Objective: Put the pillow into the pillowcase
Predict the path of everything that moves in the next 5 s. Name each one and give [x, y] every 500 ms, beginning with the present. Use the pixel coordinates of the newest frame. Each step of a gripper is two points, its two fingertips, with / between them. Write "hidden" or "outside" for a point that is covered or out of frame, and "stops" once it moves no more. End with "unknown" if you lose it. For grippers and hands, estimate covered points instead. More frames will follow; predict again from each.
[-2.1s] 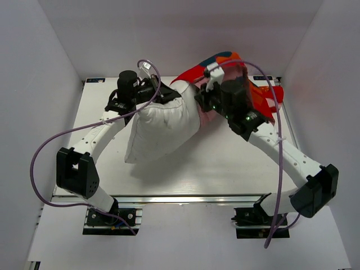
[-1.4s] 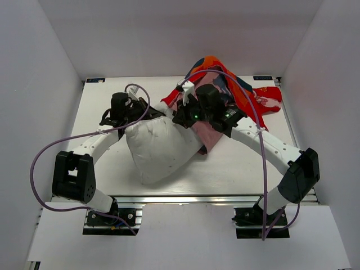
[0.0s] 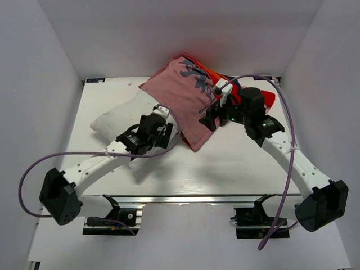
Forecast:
white pillow: [152, 115] [152, 115] [155, 116] [155, 118] [157, 123] [157, 125] [155, 125] [152, 127] [149, 130] [154, 103] [160, 72]
red and pink patterned pillowcase: [200, 97] [201, 97] [202, 95] [203, 93] [205, 100] [206, 101] [206, 101] [206, 100] [204, 103] [198, 105] [190, 108]
robot's left gripper: [149, 133]/[165, 138] [156, 133]/[156, 133] [162, 129]/[162, 129] [165, 129]/[165, 129] [142, 123]/[158, 121] [127, 150]/[141, 143] [126, 162]/[138, 154] [129, 175]/[139, 165] [130, 172]/[142, 158] [142, 138]/[142, 138] [166, 47]/[166, 47]
robot's right gripper: [199, 120]/[210, 106] [187, 136]/[198, 124] [184, 132]/[195, 125] [177, 130]/[184, 121] [176, 113]/[187, 98] [163, 112]/[174, 98] [173, 97]/[177, 91] [159, 89]/[159, 89] [161, 96]/[161, 96] [166, 101]/[166, 101] [177, 64]/[177, 64]

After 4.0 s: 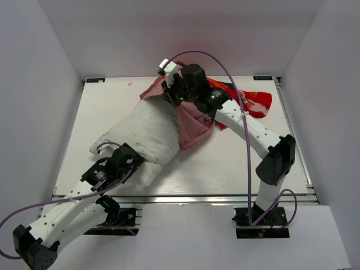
white pillow: [148, 130] [155, 100] [161, 69] [171, 59] [208, 67] [228, 68] [235, 65] [233, 66] [231, 67] stops
red and pink patterned pillowcase: [204, 103] [197, 105] [190, 108] [194, 111] [204, 115] [209, 117] stops
robot's left gripper: [130, 170]/[142, 157] [143, 133]/[143, 133] [168, 38]/[168, 38] [188, 12]/[188, 12] [243, 59]/[243, 59] [245, 67]/[249, 66] [215, 63]/[224, 63] [164, 83]/[174, 80] [165, 78]/[175, 74] [170, 75]/[179, 71] [177, 83]/[177, 83]
robot's right gripper: [162, 97]/[162, 97] [166, 101]/[166, 101] [179, 58]/[179, 58] [198, 42]/[198, 42] [243, 88]/[243, 88] [247, 94]/[247, 94] [247, 94]/[247, 94] [245, 97]/[245, 97] stops

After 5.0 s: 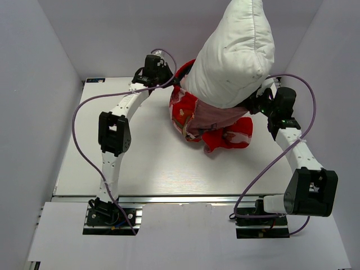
white pillow: [228, 66] [227, 53] [200, 48] [194, 50] [157, 67] [153, 75] [211, 52] [189, 57] [167, 73] [171, 63] [178, 66]
red and pink patterned pillowcase: [209, 115] [203, 101] [189, 94] [199, 102] [164, 120] [147, 131] [201, 118] [176, 113] [162, 115] [166, 116] [180, 115]
robot's left gripper: [178, 82]/[178, 82] [180, 36]/[180, 36] [155, 17]/[155, 17] [189, 47]/[189, 47] [164, 8]/[164, 8] [154, 21]/[154, 21] [161, 15]/[161, 15] [167, 11]/[167, 11] [164, 11]/[164, 11] [162, 9]/[162, 9] [167, 8]/[167, 8]
robot's right gripper: [243, 98]/[243, 98] [251, 67]/[251, 67] [220, 68]/[220, 68] [256, 37]/[256, 37] [232, 34]/[232, 34] [159, 125]/[159, 125] [252, 37]/[252, 37] [205, 56]/[205, 56] [166, 109]/[166, 109] [249, 28]/[249, 28] [189, 67]/[189, 67]

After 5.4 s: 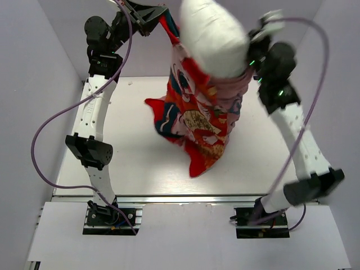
white pillow: [212, 57] [171, 59] [162, 64] [208, 58] [186, 58] [171, 61] [184, 56] [180, 67] [184, 73] [181, 66] [179, 57]
red and pink patterned pillowcase: [200, 107] [165, 107] [171, 110] [199, 107] [172, 112] [169, 106] [184, 101] [175, 105] [177, 103] [183, 99] [172, 101]
robot's left gripper: [165, 6]/[165, 6] outside outside [167, 13]/[167, 13] outside outside outside outside outside outside outside
robot's right gripper: [237, 35]/[237, 35] [211, 27]/[211, 27] [165, 107]/[165, 107] [252, 16]/[252, 16] [181, 97]/[181, 97] [241, 36]/[241, 36] [182, 62]/[182, 62] [225, 38]/[225, 38] [203, 20]/[203, 20] [179, 58]/[179, 58] outside

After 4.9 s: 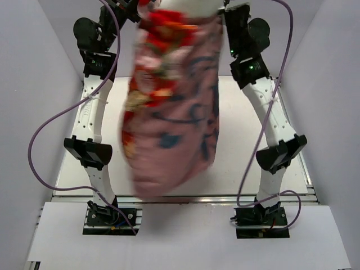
white pillow: [181, 56] [167, 60] [163, 65] [163, 72] [164, 78] [172, 71] [175, 64] [161, 79] [180, 75] [180, 72] [168, 75]
red and pink patterned pillowcase: [173, 101] [164, 101] [164, 101] [170, 101] [175, 101] [171, 102] [174, 91] [169, 104] [180, 100] [175, 101] [167, 106]
robot's right gripper: outside [171, 59]/[171, 59] [227, 21]/[227, 21] outside [170, 42]/[170, 42] [210, 1]/[210, 1] [180, 38]/[180, 38] [185, 39]/[185, 39] outside [136, 60]/[136, 60] [210, 16]/[210, 16]

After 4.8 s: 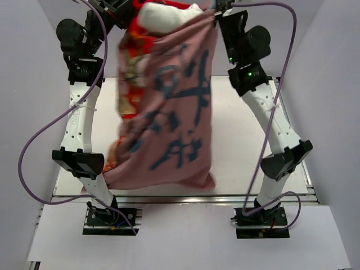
white pillow: [169, 73] [168, 78] [174, 81] [166, 76] [174, 67] [186, 71] [184, 75] [174, 73] [174, 71] [155, 70] [197, 85]
red and pink patterned pillowcase: [164, 107] [173, 103] [172, 107] [165, 101] [174, 86] [187, 88] [182, 92] [170, 91] [174, 86] [153, 79] [192, 91]
robot's left gripper: outside outside outside outside outside outside outside outside outside outside [214, 29]/[214, 29]
robot's right gripper: outside [167, 21]/[167, 21] [187, 32]/[187, 32] outside outside outside [165, 38]/[165, 38] outside outside [170, 2]/[170, 2] [267, 41]/[267, 41]

